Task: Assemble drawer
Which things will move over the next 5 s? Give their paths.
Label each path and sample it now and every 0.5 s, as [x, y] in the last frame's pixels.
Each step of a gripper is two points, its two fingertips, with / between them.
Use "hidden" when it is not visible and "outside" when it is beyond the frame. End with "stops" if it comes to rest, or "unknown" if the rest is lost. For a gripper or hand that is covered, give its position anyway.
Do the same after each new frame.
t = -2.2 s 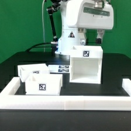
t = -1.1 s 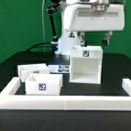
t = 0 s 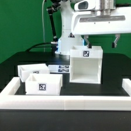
large white drawer housing: [86, 65] [86, 65] [86, 65] [88, 65] [89, 65] [89, 65] [89, 66] [89, 70] [91, 74] [95, 76] [98, 75]
gripper: [92, 48]/[112, 47] [94, 48]/[113, 48] [96, 53]/[114, 53] [102, 53]/[108, 53] [104, 53]/[105, 53] [104, 53]/[105, 53] [104, 53]/[105, 53] [104, 57]/[106, 57] [110, 61]/[111, 61] [114, 62]/[115, 62] [115, 61]/[117, 61]

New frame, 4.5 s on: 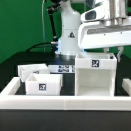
large white drawer housing: [95, 76] [98, 75] [100, 74] [104, 73] [108, 73] [111, 75] [115, 76] [117, 77] stops
gripper: [114, 62]/[115, 62] [115, 61]/[117, 61] [116, 61]/[118, 61] [118, 60]/[119, 60] [116, 62]/[117, 62] [121, 65]/[122, 65] [125, 67]/[126, 67] [123, 67]/[129, 67] [110, 53]/[125, 50] [108, 52]/[125, 48] [91, 52]/[114, 48]

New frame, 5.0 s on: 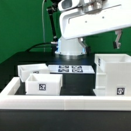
small white drawer with knob: [44, 85] [44, 85] [44, 85] [44, 85] [44, 85] [44, 85] [44, 85] [44, 85] [43, 84] [41, 84] [44, 81]
gripper: [91, 52]/[114, 48] [80, 52]/[103, 47] [52, 58]/[75, 55] [52, 59]/[75, 56] [46, 73]/[67, 72] [46, 84]/[66, 83] [46, 84]/[67, 84] [48, 86]/[68, 87] [52, 86]/[63, 87] [56, 86]/[58, 86] [58, 83]/[60, 83]

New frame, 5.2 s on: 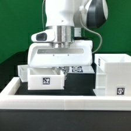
small white drawer with knob: [46, 79] [46, 79] [51, 82] [55, 84] [60, 85] [66, 86] [66, 86] [58, 85] [60, 86] [71, 87] [78, 88]
gripper: [59, 81]/[61, 81] [59, 80]/[60, 80] [61, 83]/[62, 83] [60, 83]/[60, 83] [59, 84]/[59, 83] [60, 84]/[60, 83] [60, 84]/[60, 84] [50, 83]/[51, 83] [56, 85]/[56, 85] [64, 86]/[64, 85] [71, 86]/[71, 86]

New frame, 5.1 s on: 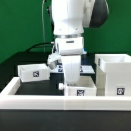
small white drawer with knob: [79, 88] [84, 89] [85, 90] [85, 90] [85, 90] [86, 89] [88, 89] [89, 89] [90, 89] [92, 90] [93, 90]
gripper: [71, 86]/[71, 86] [75, 87]/[75, 87] [75, 89]/[75, 88] [76, 88]/[75, 87] [75, 89]/[75, 88] [77, 87]/[77, 87] [78, 88]/[77, 87] [79, 88]/[79, 87] [81, 88]/[81, 87] [84, 89]/[84, 88] [84, 89]/[84, 88]

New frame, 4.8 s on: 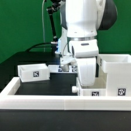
small white drawer with knob: [93, 90] [93, 90] [93, 90] [93, 90] [93, 90] [93, 90] [94, 90] [96, 90] [100, 90] [108, 90] [114, 90]
gripper: [84, 89]/[83, 88] [84, 90]/[83, 87] [86, 87]/[84, 80] [79, 78]/[78, 72] [65, 77]/[65, 71] [57, 89]/[57, 82] [74, 96]/[72, 88] [77, 96]/[75, 88] [91, 98]/[86, 90] [99, 98]/[94, 89] [81, 90]/[80, 82]

